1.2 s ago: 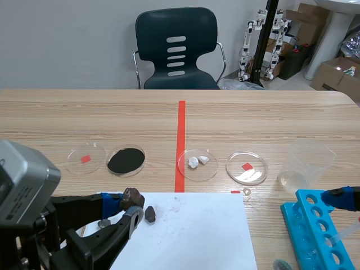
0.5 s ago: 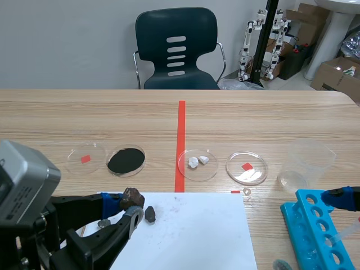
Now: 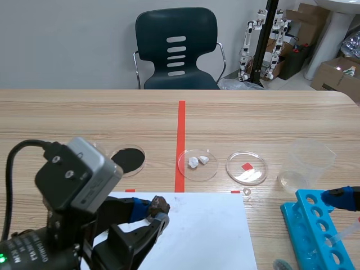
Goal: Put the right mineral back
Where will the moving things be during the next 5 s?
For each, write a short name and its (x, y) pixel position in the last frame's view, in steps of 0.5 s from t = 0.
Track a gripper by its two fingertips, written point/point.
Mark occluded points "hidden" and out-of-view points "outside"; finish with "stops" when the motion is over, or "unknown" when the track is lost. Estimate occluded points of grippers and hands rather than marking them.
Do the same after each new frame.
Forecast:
robot's left gripper: (152, 211)/(159, 217) (180, 213)/(187, 217) (209, 198)/(216, 201) (217, 201)/(224, 204) (214, 206)/(221, 209) (212, 208)/(218, 212) (204, 205)/(227, 216) (197, 201)/(234, 219) (208, 186)/(249, 203) stops

